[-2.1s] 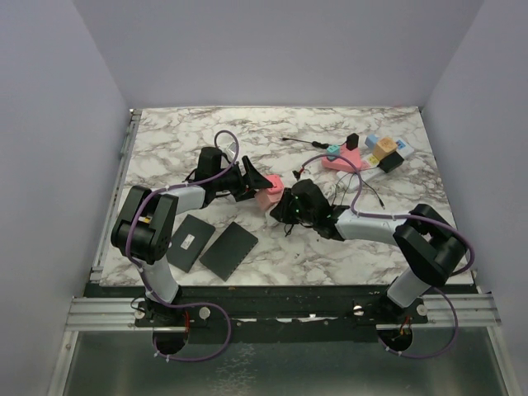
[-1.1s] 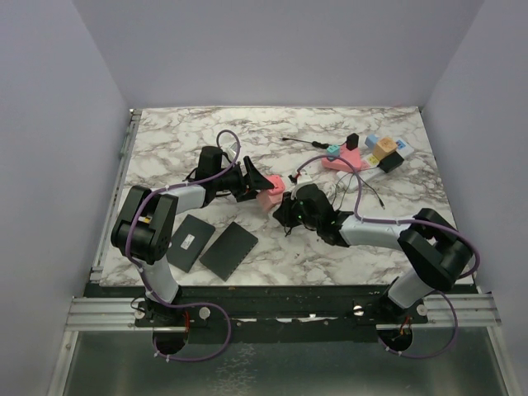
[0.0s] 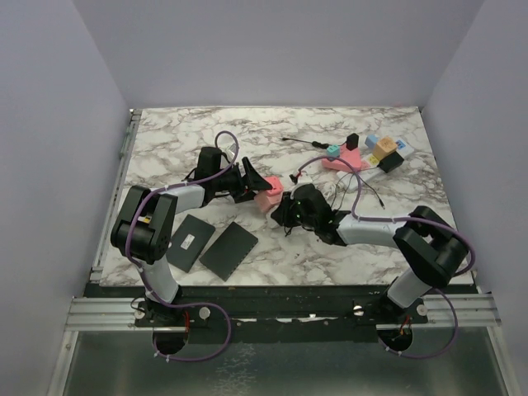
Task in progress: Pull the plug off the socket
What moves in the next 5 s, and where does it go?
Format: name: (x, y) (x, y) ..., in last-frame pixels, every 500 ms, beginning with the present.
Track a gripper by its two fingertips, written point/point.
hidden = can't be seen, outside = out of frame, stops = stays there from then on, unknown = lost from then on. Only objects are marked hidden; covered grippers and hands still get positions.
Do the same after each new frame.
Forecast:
pink cube socket: (269, 194) (268, 194) (267, 194) (266, 194) (263, 191) (254, 181) (254, 181) (242, 162) (224, 147) stops
white square plug adapter: (274, 217) (272, 217) (270, 218) (270, 217) (272, 218) (278, 217) (275, 212) (263, 201) (248, 193) (236, 189) (226, 187)
small white charger plug: hidden hidden hidden hidden hidden (268, 177) (269, 177) (257, 159) (240, 139) stops
robot's left gripper: (258, 194)/(270, 185) (259, 195)/(270, 186) (258, 194)/(268, 185) (255, 193)/(265, 184) (254, 193)/(265, 184) (243, 182)/(254, 173) (243, 181)/(254, 173) (224, 151)/(234, 143) (209, 145)/(218, 137) (209, 147)/(219, 139) (210, 150)/(220, 142)
robot's right gripper: (274, 214)/(278, 213) (275, 215)/(279, 214) (274, 214)/(277, 213) (269, 213)/(273, 213) (270, 214)/(274, 213) (276, 219)/(279, 218) (273, 215)/(276, 214) (263, 201)/(267, 201) (247, 191)/(250, 191) (235, 186)/(238, 186) (224, 182)/(235, 185)

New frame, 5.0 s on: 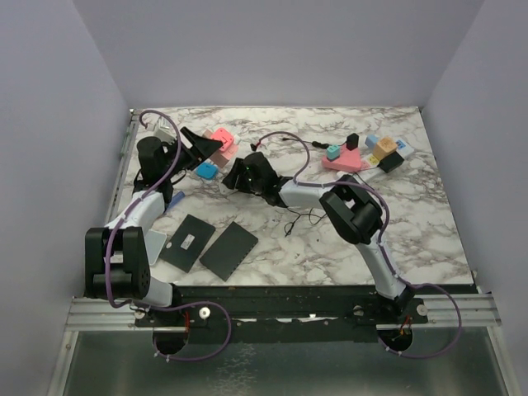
pink cube socket: (221, 147) (220, 149) (228, 149) (268, 173) (279, 191) (280, 191) (281, 191) stops
small white charger plug: (237, 139) (236, 142) (244, 145) (286, 176) (296, 196) (297, 196) (298, 197) stops
robot's left gripper: (210, 150)/(220, 142) (211, 153)/(221, 145) (214, 148)/(227, 143) (263, 175)/(270, 177) (270, 187)/(276, 189) (271, 183)/(275, 187) (273, 182)/(277, 188) (276, 181)/(279, 188) stops
robot's right gripper: (223, 182)/(236, 185) (230, 186)/(249, 187) (271, 184)/(293, 178) (290, 179)/(303, 165) (291, 200)/(301, 188) (297, 203)/(303, 194) (296, 203)/(299, 198) (296, 203)/(298, 196) (296, 208)/(296, 201) stops

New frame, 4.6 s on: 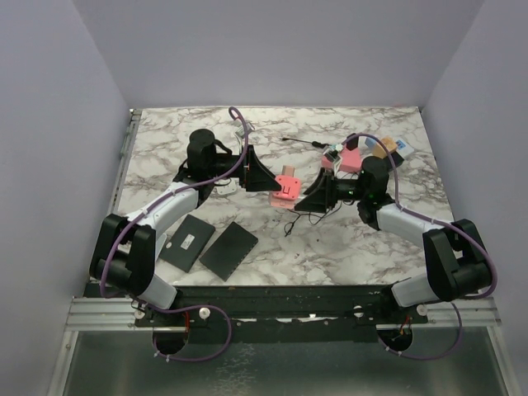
robot's left gripper: (279, 180)/(281, 186) (280, 182)/(281, 187) (279, 180)/(282, 186) (268, 169)/(273, 176) (260, 184)/(265, 194) (275, 200)/(282, 208) (277, 200)/(285, 208) (274, 200)/(284, 208) (276, 198)/(283, 206) (277, 200)/(283, 208) (280, 201)/(285, 209)

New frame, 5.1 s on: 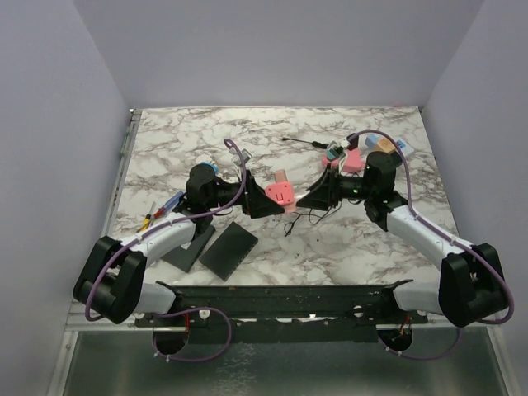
pink cube socket: (280, 195) (276, 191) (273, 189) stops
small white charger plug: (301, 196) (296, 194) (292, 193) stops
robot's left gripper: (280, 201)/(285, 209) (276, 198)/(281, 204) (276, 199)/(280, 205) (276, 200)/(279, 207) (272, 196)/(276, 202) stops
robot's right gripper: (297, 203)/(298, 198) (291, 197)/(295, 194) (290, 200)/(293, 195) (291, 201)/(292, 196) (287, 197)/(291, 193) (285, 197)/(289, 193) (287, 202)/(290, 197) (287, 198)/(290, 194) (286, 198)/(290, 194) (289, 203)/(291, 197) (287, 199)/(290, 194)

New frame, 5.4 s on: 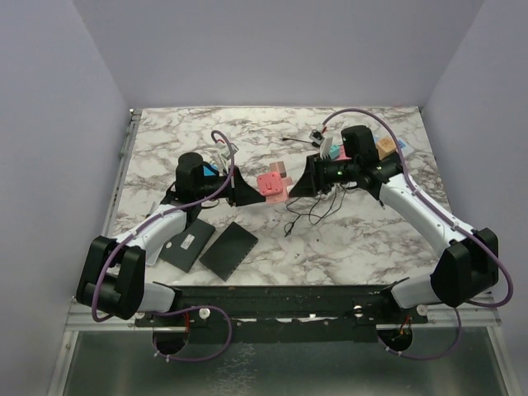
pink cube socket: (273, 185) (271, 187) (272, 179) (269, 174) (267, 175) (266, 176) (266, 178) (266, 180) (264, 181) (262, 182) (262, 185)
robot's left gripper: (266, 198)/(266, 198) (263, 196)/(268, 201) (258, 187)/(271, 192) (261, 189)/(275, 191) (263, 189)/(273, 189) (263, 189)/(272, 189) (262, 193)/(272, 194) (260, 195)/(270, 195) (259, 195)/(269, 195) stops
robot's right gripper: (290, 195)/(296, 192) (287, 197)/(293, 195) (286, 187)/(295, 187) (278, 189)/(288, 188) (277, 189)/(287, 188) (274, 189)/(285, 186) (275, 194)/(286, 191) (274, 195)/(284, 192) (271, 194)/(282, 192) (269, 196)/(281, 194) (270, 199)/(282, 197)

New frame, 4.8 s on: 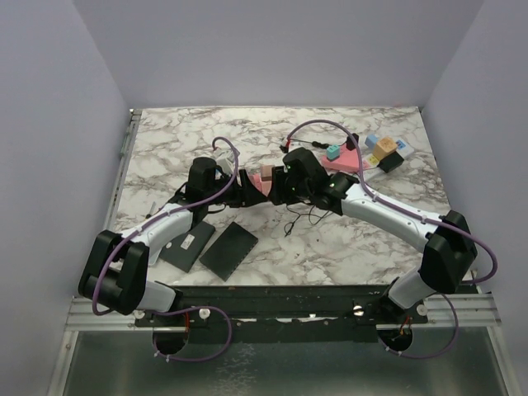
pink cube socket: (262, 183) (262, 188) (265, 204) (263, 207) (263, 207) (263, 207) (263, 207) (263, 207) (263, 207) (263, 207) hidden
robot's left gripper: (257, 197)/(266, 197) (259, 201)/(266, 201) (253, 199)/(264, 199) (241, 190)/(255, 189) (190, 167)/(212, 161) (188, 171)/(210, 165) (188, 173)/(212, 166) (190, 174)/(213, 167) (229, 186)/(254, 186) (249, 217)/(275, 217) (253, 212)/(275, 212)
robot's right gripper: (269, 198)/(281, 195) (270, 202)/(282, 200) (271, 209)/(283, 207) (270, 212)/(281, 209) (242, 195)/(252, 190) (225, 192)/(234, 186) (221, 191)/(237, 181) (224, 185)/(242, 174) (284, 173)/(307, 169) (307, 176)/(331, 176) (307, 178)/(330, 179)

